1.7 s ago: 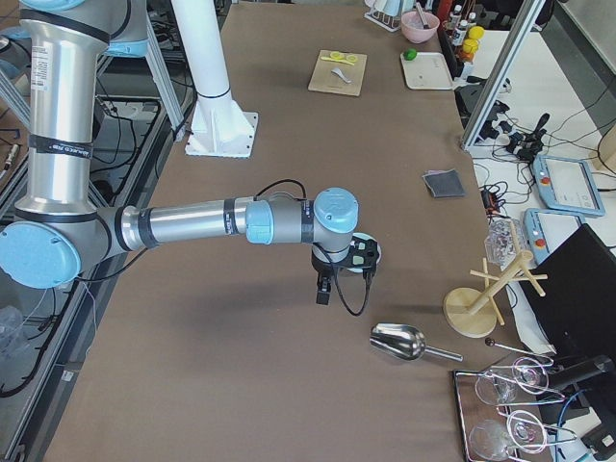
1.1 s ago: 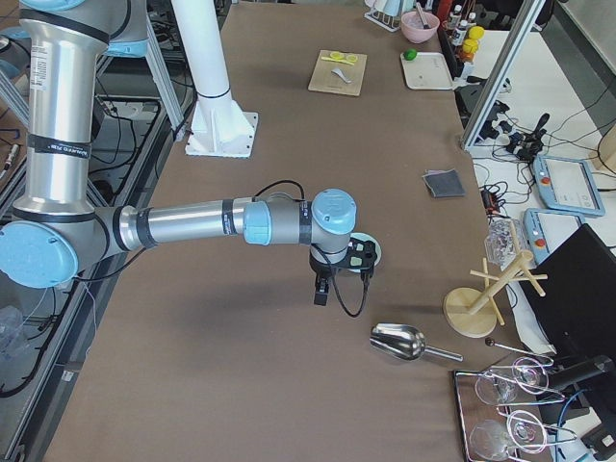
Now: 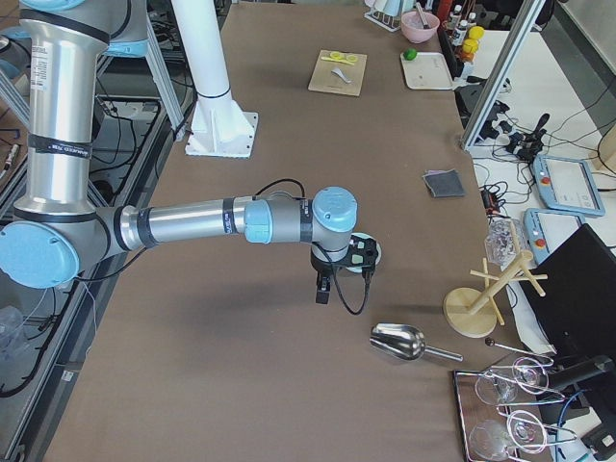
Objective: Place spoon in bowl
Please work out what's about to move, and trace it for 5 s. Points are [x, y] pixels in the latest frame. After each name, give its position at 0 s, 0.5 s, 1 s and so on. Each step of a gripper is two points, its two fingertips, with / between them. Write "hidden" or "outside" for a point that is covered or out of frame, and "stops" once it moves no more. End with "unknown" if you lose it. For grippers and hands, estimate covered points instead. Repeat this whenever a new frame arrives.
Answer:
light green bowl: [360, 252] [360, 252] [360, 252] [360, 252] [360, 252] [360, 252] [360, 252] [360, 252] [368, 215] [377, 171] [367, 152]
robot's left gripper: outside outside outside [361, 2]/[353, 9] [365, 11]/[359, 18] stops
robot's right gripper: [326, 266]/[322, 297] [326, 266]/[321, 298] [335, 259]/[332, 290] [349, 238]/[352, 269] [365, 242]/[370, 271] [363, 248]/[366, 275] [357, 254]/[360, 280] [354, 264]/[355, 272] [365, 245]/[365, 247] [374, 187]/[374, 188] [364, 149]/[364, 150]

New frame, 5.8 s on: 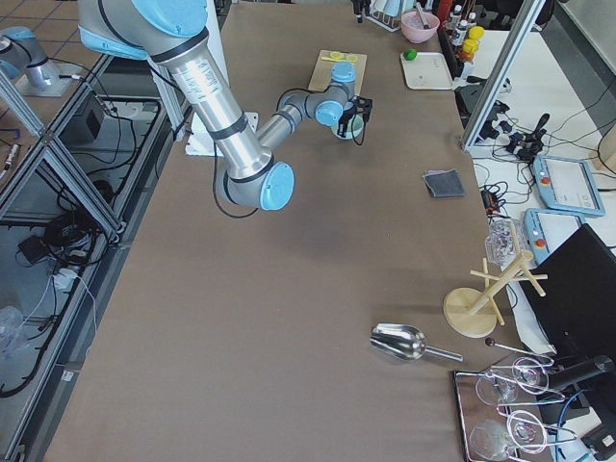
white spoon: hidden hidden hidden [341, 75] [341, 75] [341, 75] [341, 75] [344, 76] [348, 78] [352, 83] [351, 104]
robot's left gripper: [365, 17]/[359, 23] [364, 19]/[356, 25] [357, 41]/[346, 47] [350, 58]/[337, 64] [344, 65]/[332, 71] [342, 66]/[331, 72] [338, 70]/[333, 73] [335, 71]/[330, 73] [341, 63]/[336, 64] [345, 85]/[340, 86] [345, 117]/[341, 119]
robot's right gripper: [344, 134]/[343, 135] [349, 122]/[345, 136] [358, 126]/[355, 145] [366, 150]/[369, 172] [369, 164]/[372, 187] [368, 166]/[371, 189] [368, 167]/[371, 190] [368, 168]/[370, 191] [368, 168]/[370, 191] [370, 179]/[372, 203] [377, 206]/[379, 231]

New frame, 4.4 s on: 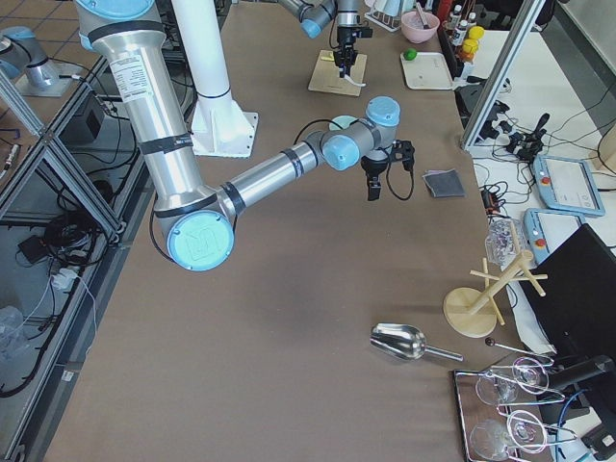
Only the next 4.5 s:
white spoon: [352, 80] [351, 100] [350, 120] [350, 132] stops
robot's left gripper: [346, 79]/[341, 79] [345, 115]/[340, 117] [346, 117]/[342, 119] [350, 108]/[340, 113] [365, 68]/[355, 75] [373, 8]/[364, 17] outside outside outside outside
robot's right gripper: [369, 176]/[371, 199] [377, 201]/[379, 226] [374, 222]/[375, 250] [364, 248]/[366, 278] [335, 290]/[338, 325] [314, 316]/[314, 353] [326, 293]/[326, 328] [330, 277]/[329, 310] stops

